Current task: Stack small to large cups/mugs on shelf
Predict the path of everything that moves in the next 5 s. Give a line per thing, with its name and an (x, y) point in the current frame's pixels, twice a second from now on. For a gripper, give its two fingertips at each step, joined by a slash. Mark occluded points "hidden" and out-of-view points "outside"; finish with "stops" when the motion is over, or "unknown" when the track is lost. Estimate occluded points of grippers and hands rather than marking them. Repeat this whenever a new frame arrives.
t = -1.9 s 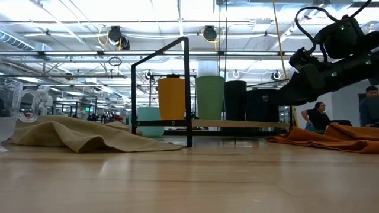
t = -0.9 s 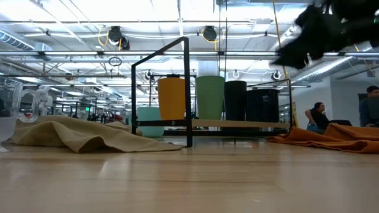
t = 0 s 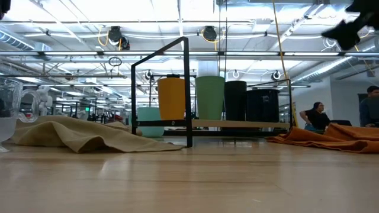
robot's left gripper: outside outside outside outside outside (68, 4)/(68, 2) (81, 33)/(82, 33) (105, 48)/(106, 49) (133, 73)/(133, 73) (138, 75)/(139, 74) (140, 85)/(138, 86)
robot's right gripper: (348, 9)/(324, 33) (307, 11)/(292, 30) (300, 25)/(285, 43) (297, 32)/(283, 52) (295, 37)/(282, 56) (295, 37)/(282, 57) (295, 37)/(282, 57) (295, 40)/(282, 60) (295, 45)/(282, 65) (298, 44)/(284, 64) (298, 44)/(284, 64)

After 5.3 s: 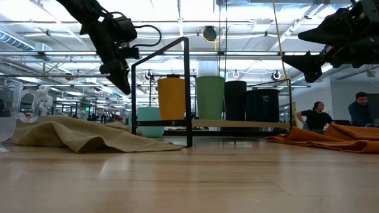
mint green mug: (149, 122) (149, 122) (149, 122) (149, 122) (150, 122) (151, 122) (149, 114) (147, 105) (143, 77) (138, 45) (142, 21)
robot's left gripper: (132, 90)/(130, 92) (132, 101)/(131, 103) (136, 107)/(134, 109) (136, 107)/(135, 108) (137, 116)/(135, 118) (137, 116)/(136, 117) (136, 117)/(135, 117) (132, 104)/(132, 104) (124, 75)/(124, 76) (120, 44)/(120, 45) (121, 28)/(121, 29)

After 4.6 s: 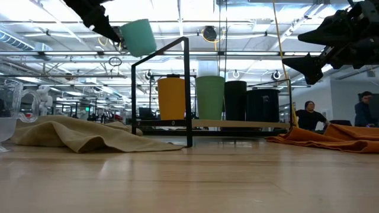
mint green mug: (137, 38) (143, 17) (156, 2) (185, 0) (191, 17) (198, 15) (214, 17) (222, 37) (225, 23) (226, 28) (228, 27)
robot's left gripper: (120, 41)/(120, 41) (123, 23)/(123, 23) (133, 6)/(132, 6) outside (167, 18)/(165, 18) (175, 15)/(172, 16) (190, 15)/(188, 15) (201, 26)/(199, 28) (203, 13)/(202, 16) (204, 17)/(203, 19) (208, 12)/(207, 15)
robot's right gripper: (298, 46)/(284, 67) (298, 42)/(284, 63) (298, 35)/(283, 56) (293, 5)/(277, 25) outside/(257, 13) outside/(255, 8) outside/(256, 7) outside/(258, 10) (255, 1)/(250, 14) outside/(249, 4) (243, 1)/(244, 7)

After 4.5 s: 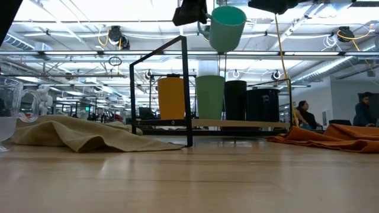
mint green mug: (226, 28) (228, 27) (230, 25) (231, 25) (228, 29) (227, 30) (227, 28) (227, 22) (227, 25) (231, 23) (242, 27)
robot's left gripper: (204, 17)/(203, 19) (208, 12)/(207, 15) (210, 11)/(210, 14) (211, 11)/(211, 14) (211, 10)/(210, 13) (211, 10)/(210, 13) (211, 5)/(210, 12) (207, 0)/(206, 7) outside outside outside
robot's right gripper: outside/(249, 4) (243, 1)/(244, 7) (235, 11)/(239, 15) (231, 12)/(235, 16) (233, 15)/(233, 15) (234, 16)/(234, 17) (234, 16)/(234, 16) (236, 13)/(236, 13) (237, 16)/(237, 16) (240, 14)/(240, 14) (252, 7)/(252, 7)

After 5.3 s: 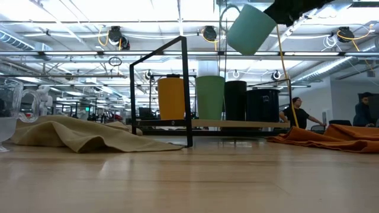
mint green mug: (249, 29) (246, 47) (242, 65) (240, 78) (239, 86) (236, 91) (234, 98) (232, 96) (234, 98) stops
robot's right gripper: (254, 20)/(254, 20) (246, 34)/(246, 34) (242, 49)/(242, 49) (238, 68)/(238, 68) (236, 77)/(236, 77) (233, 80)/(233, 80) (232, 86)/(232, 86) (228, 83)/(228, 83) (231, 86)/(231, 86) (231, 90)/(231, 90) (230, 90)/(230, 90)

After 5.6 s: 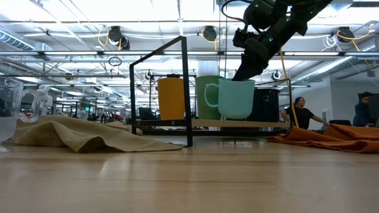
robot's left gripper: outside outside outside outside outside outside outside outside (21, 44)/(13, 41) (30, 54)/(24, 52) (54, 54)/(50, 52)
robot's right gripper: (231, 82)/(232, 82) (233, 83)/(233, 84) (232, 82)/(233, 84) (232, 66)/(233, 68) (253, 2)/(251, 9) outside/(299, 5) (298, 16)/(292, 24) (294, 19)/(288, 27) (291, 22)/(285, 30) stops

